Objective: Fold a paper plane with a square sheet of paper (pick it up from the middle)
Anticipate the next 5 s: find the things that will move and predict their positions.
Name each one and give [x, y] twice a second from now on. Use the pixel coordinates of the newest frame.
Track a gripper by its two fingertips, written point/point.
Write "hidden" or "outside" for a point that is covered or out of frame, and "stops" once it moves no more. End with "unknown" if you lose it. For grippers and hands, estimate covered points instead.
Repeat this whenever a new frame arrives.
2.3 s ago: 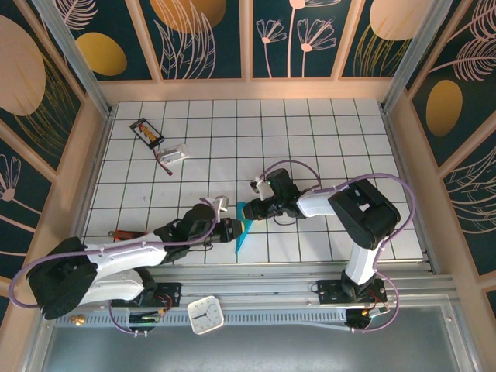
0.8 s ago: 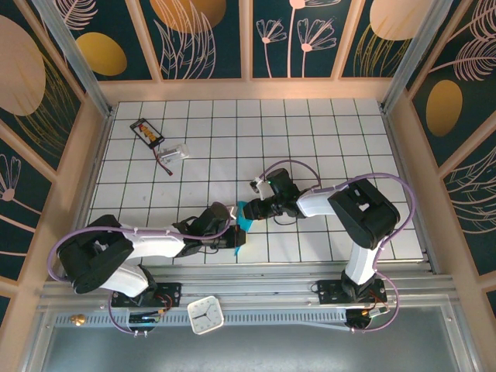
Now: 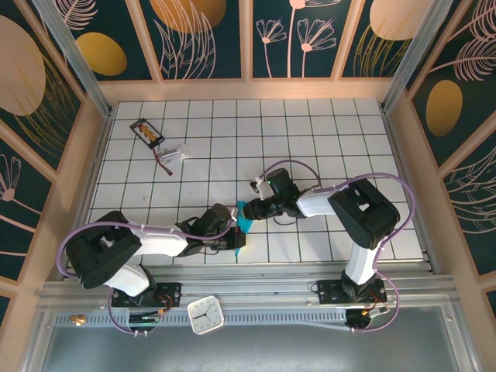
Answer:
robot's left gripper: [245, 241]/[246, 241] [244, 242]/[244, 242] [242, 245]/[243, 245] [240, 251]/[241, 251] [238, 257]/[238, 257] [242, 253]/[242, 253] [243, 245]/[243, 245] [238, 247]/[238, 247] stops
robot's right gripper: [244, 214]/[248, 214] [243, 214]/[248, 214] [244, 214]/[248, 214] [243, 214]/[248, 214] [243, 214]/[248, 214] [243, 214]/[248, 214] [243, 214]/[247, 213] [243, 214]/[247, 213] [242, 210]/[246, 211] [239, 230]/[240, 230] [241, 235]/[242, 236]

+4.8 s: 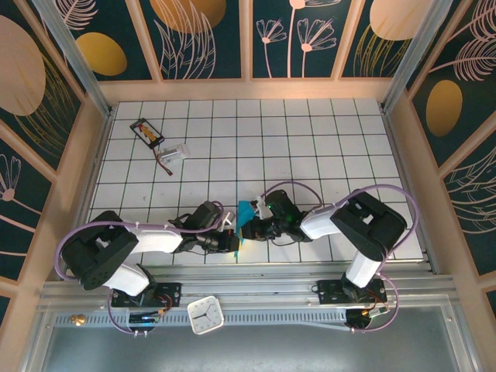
blue paper plane: [246, 219] [246, 219] [246, 219] [246, 219] [246, 219] [246, 219] [245, 218] [243, 214] [243, 212] [241, 204] [239, 195]
robot's left gripper: [239, 248]/[239, 248] [239, 249]/[239, 249] [239, 249]/[239, 249] [239, 249]/[239, 249] [239, 249]/[239, 249] [239, 249]/[239, 249] [239, 247]/[240, 247] [229, 220]/[239, 218] [231, 218]/[236, 216] [238, 214]/[240, 213] [240, 209]/[241, 209]
robot's right gripper: [240, 235]/[241, 235] [243, 232]/[244, 232] [246, 222]/[247, 223] [250, 215]/[250, 216] [257, 201]/[258, 202] [248, 204]/[249, 204] [256, 195]/[262, 195] [252, 206]/[258, 207] [255, 212]/[257, 213] stops

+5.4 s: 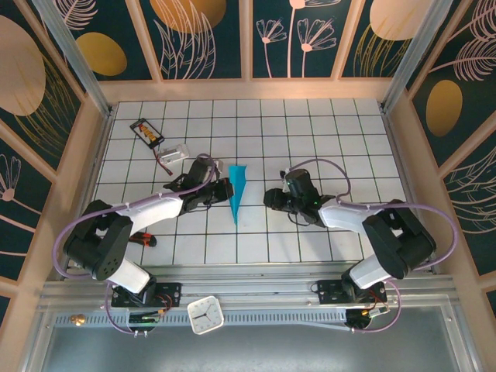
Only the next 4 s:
blue paper plane: [236, 187] [233, 194] [235, 195] [236, 196] [238, 196] [239, 195] stops
robot's left gripper: [231, 191]/[231, 191] [228, 197]/[229, 197] [226, 195]/[234, 194] [223, 198]/[232, 194] [227, 198]/[228, 198] [227, 196]/[227, 196] [222, 198]/[229, 194] [182, 171]/[205, 162] [130, 168]/[157, 158]
robot's right gripper: [265, 198]/[270, 199] [240, 191]/[249, 193] [244, 191]/[245, 191] [246, 192]/[247, 192] [248, 193]/[248, 194] [254, 194]/[254, 194] [253, 192]/[256, 193] [287, 160]/[306, 164] [329, 165]/[354, 170]

